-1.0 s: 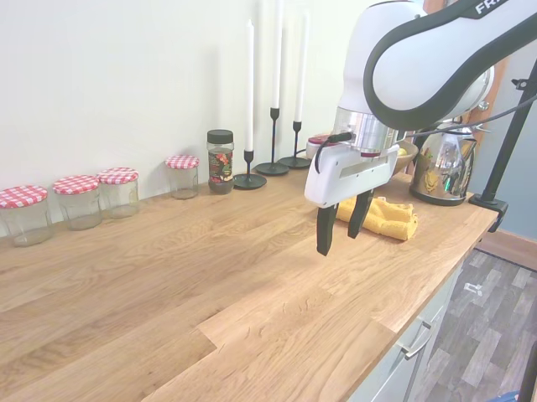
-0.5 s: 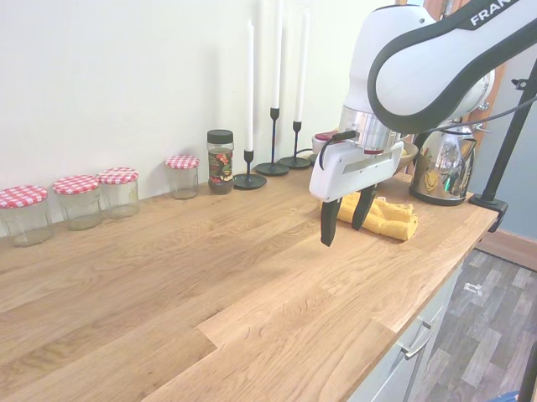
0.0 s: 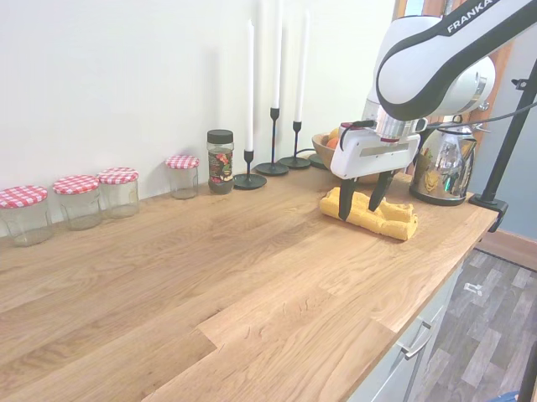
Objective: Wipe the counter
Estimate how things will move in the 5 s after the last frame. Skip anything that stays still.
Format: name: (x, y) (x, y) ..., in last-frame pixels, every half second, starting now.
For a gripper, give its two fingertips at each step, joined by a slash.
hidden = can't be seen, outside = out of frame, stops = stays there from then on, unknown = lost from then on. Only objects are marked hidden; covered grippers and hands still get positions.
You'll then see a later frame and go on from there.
yellow cloth: (369, 214) (369, 214) (369, 214) (369, 214) (369, 214) (368, 214) (368, 214) (332, 221) (297, 237) (265, 258) (232, 279)
robot gripper: (343, 219)/(372, 210) (365, 208)/(392, 201) (366, 210)/(393, 204) (367, 213)/(393, 207) (371, 215)/(392, 208) (374, 215)/(388, 207) (374, 214)/(387, 207) (340, 222)/(353, 213) (308, 237)/(320, 227) (277, 257)/(288, 246) (246, 278)/(256, 265)

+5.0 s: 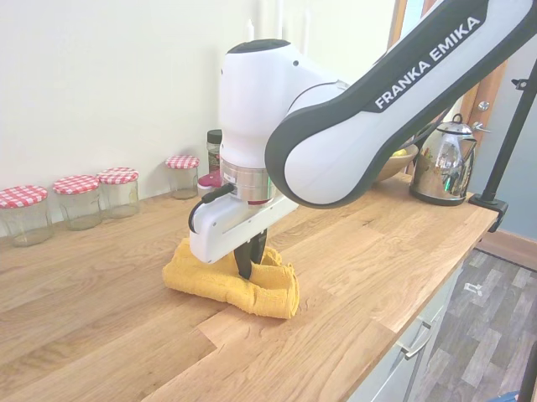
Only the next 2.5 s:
yellow cloth: (232, 279) (275, 252) (319, 225) (349, 208) (357, 208) (359, 208)
robot gripper: (246, 278)/(256, 265) (287, 252)/(298, 242) (328, 227)/(340, 218) (358, 210)/(369, 203) (365, 209)/(378, 202) (365, 209)/(381, 202)

